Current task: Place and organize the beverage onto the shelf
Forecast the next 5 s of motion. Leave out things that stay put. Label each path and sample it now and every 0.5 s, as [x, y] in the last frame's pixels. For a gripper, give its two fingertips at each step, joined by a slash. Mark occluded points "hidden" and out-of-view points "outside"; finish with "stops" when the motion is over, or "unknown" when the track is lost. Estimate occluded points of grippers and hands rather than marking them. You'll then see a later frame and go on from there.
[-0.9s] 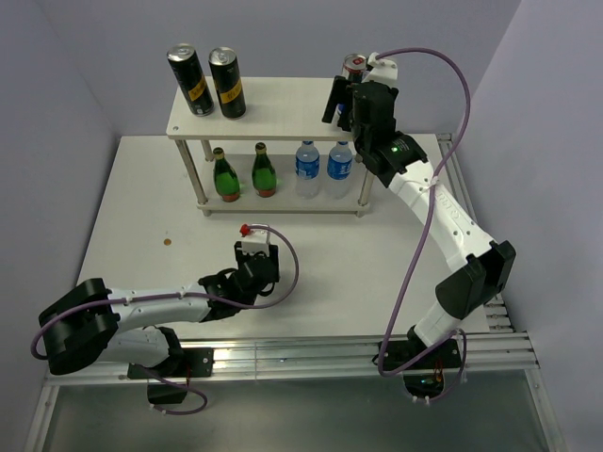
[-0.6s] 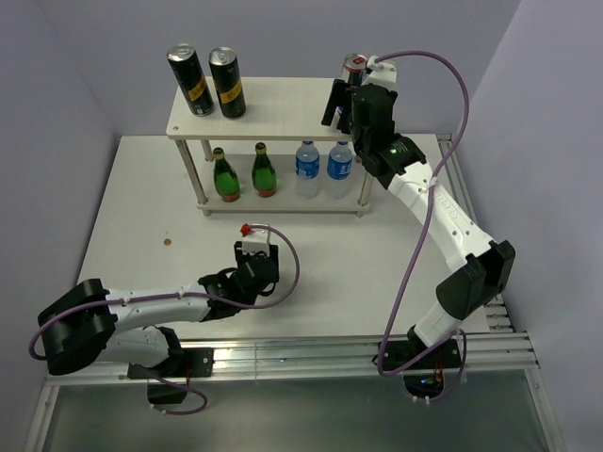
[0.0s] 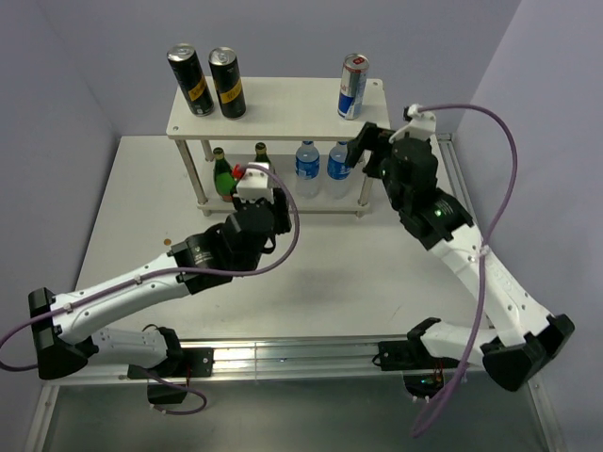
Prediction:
robot's left gripper: [263, 198]/[286, 200] [271, 65]/[298, 64] [290, 83]/[313, 86] [299, 86]/[322, 89] [297, 80]/[331, 85] [299, 83]/[333, 88] [286, 106]/[323, 112] [284, 160]/[322, 168] [195, 205]/[235, 204] [168, 206]/[207, 203] [167, 207]/[207, 206]
robot's right gripper: [350, 141]/[385, 149] [334, 235]/[364, 236] [325, 259]/[354, 259] [319, 268]/[348, 269] [315, 270]/[344, 271] [314, 271]/[343, 271] [315, 272]/[344, 272] [317, 273]/[346, 273] [359, 220]/[388, 219] [373, 217]/[401, 210] [367, 216]/[396, 207]

